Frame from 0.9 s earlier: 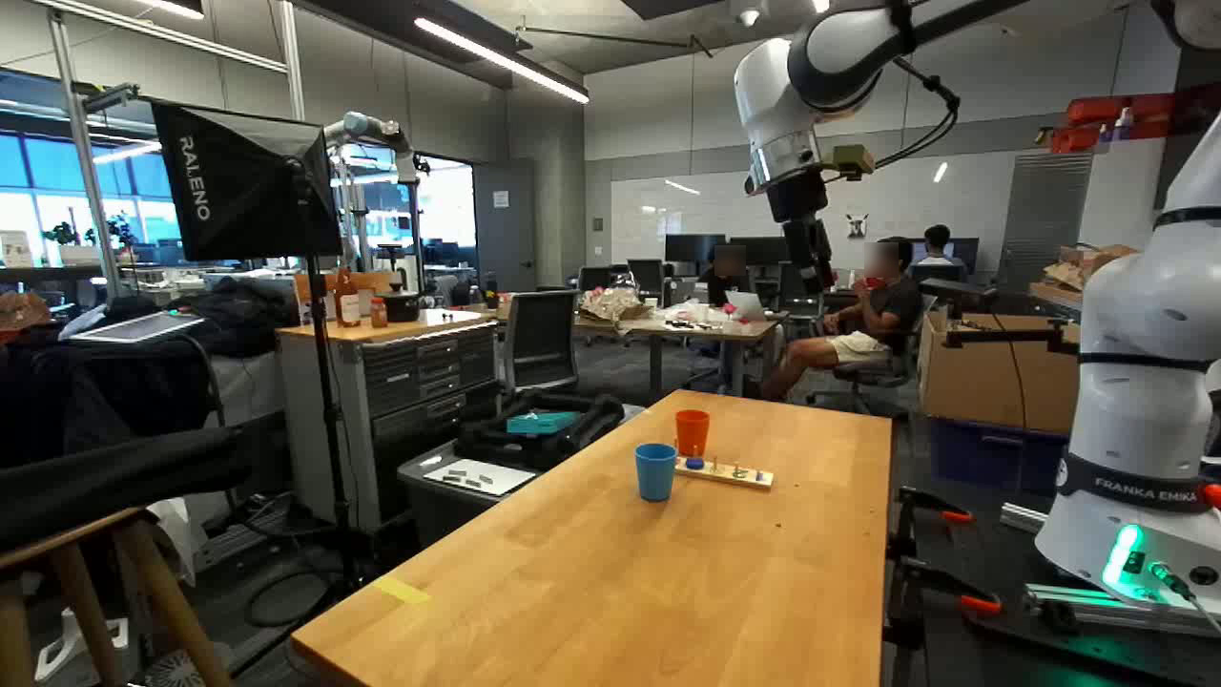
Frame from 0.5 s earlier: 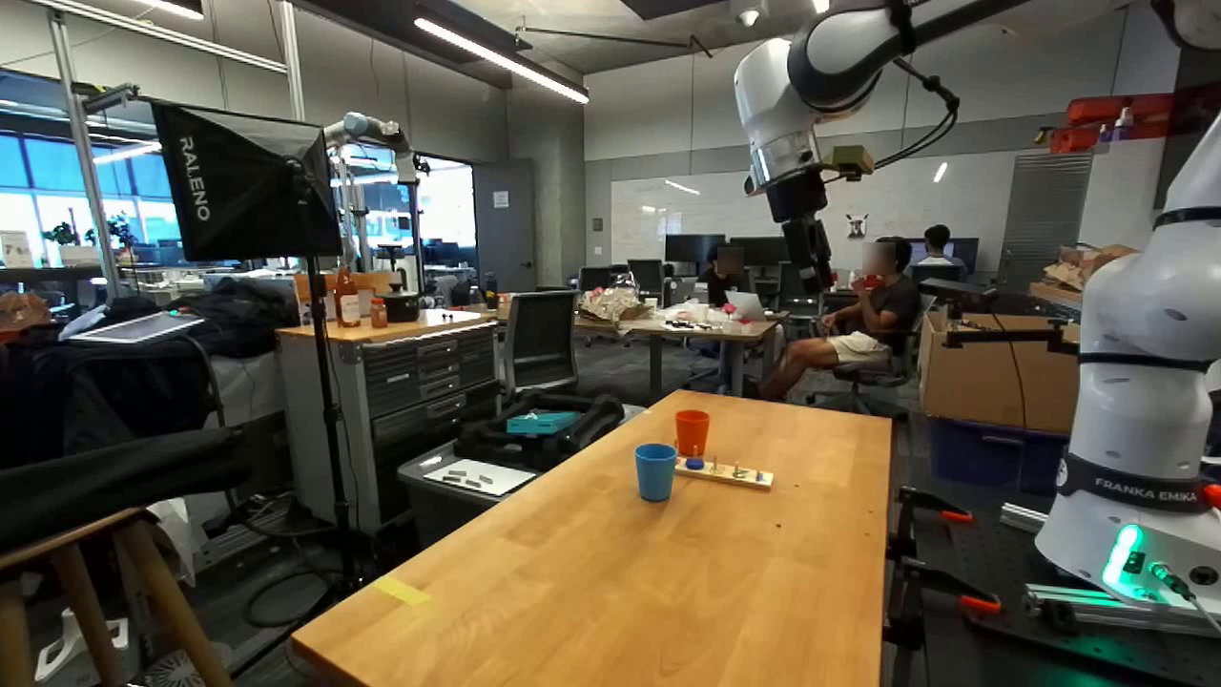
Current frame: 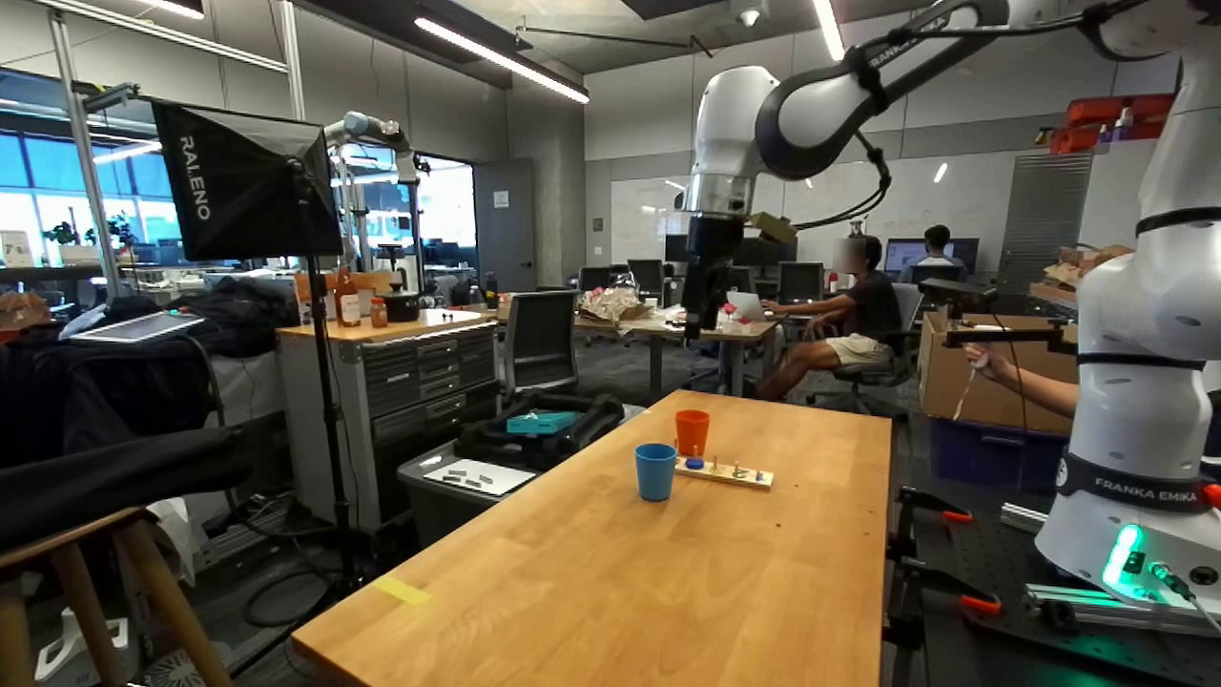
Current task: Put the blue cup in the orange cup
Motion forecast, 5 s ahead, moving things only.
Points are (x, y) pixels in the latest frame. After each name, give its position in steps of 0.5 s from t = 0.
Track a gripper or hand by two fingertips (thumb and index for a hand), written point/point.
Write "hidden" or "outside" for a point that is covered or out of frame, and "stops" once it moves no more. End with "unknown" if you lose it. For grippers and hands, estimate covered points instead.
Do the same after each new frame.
blue cup: (654, 471) (654, 471) (654, 471) (654, 471) (654, 471) (656, 471) (653, 456) (631, 405) (650, 367) (687, 374) (696, 385)
human hand: (969, 345)/(965, 355) (962, 365)/(953, 375) (967, 383)/(956, 395) (976, 389)/(964, 400) (974, 391)/(961, 402) (978, 388)/(966, 400) (990, 377)/(979, 388) (1010, 349)/(1001, 359) (1027, 379)/(1016, 388) (1029, 394)/(1019, 404) (1021, 389)/(1010, 400)
gripper: (710, 329)/(695, 339) (637, 391)/(617, 407) (632, 430)/(612, 451) (654, 450)/(634, 473) (659, 458)/(640, 481) (652, 468)/(644, 477) (652, 460)/(651, 461) (619, 399)/(617, 400) (640, 361)/(638, 361) (679, 372)/(677, 373) (690, 387)/(689, 388)

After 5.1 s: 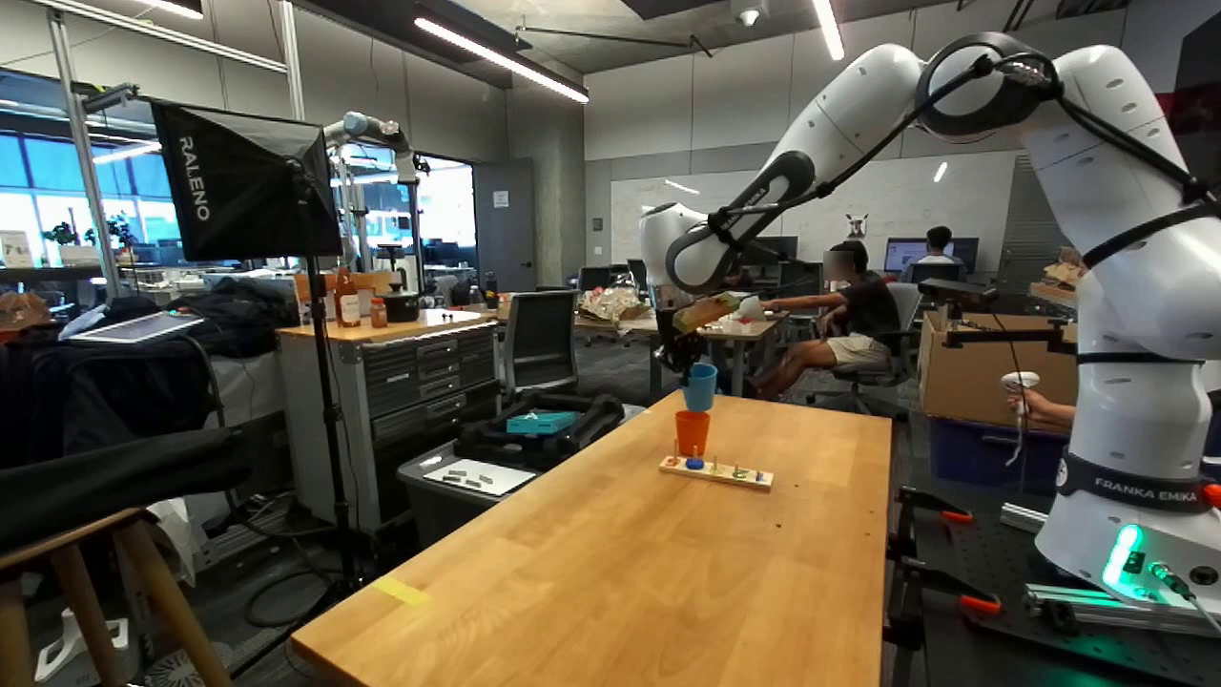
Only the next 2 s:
blue cup: (698, 387) (693, 376) (696, 384) (695, 398) (693, 416)
human hand: (1019, 387)/(1007, 399) (1017, 395)/(1005, 407) (1013, 401)/(1002, 410) (1018, 384)/(1007, 393) (1027, 355)/(1015, 363)
gripper: (687, 384)/(686, 384) (680, 373)/(678, 373) (684, 381)/(683, 382) (684, 382)/(677, 386) (678, 370)/(652, 381)

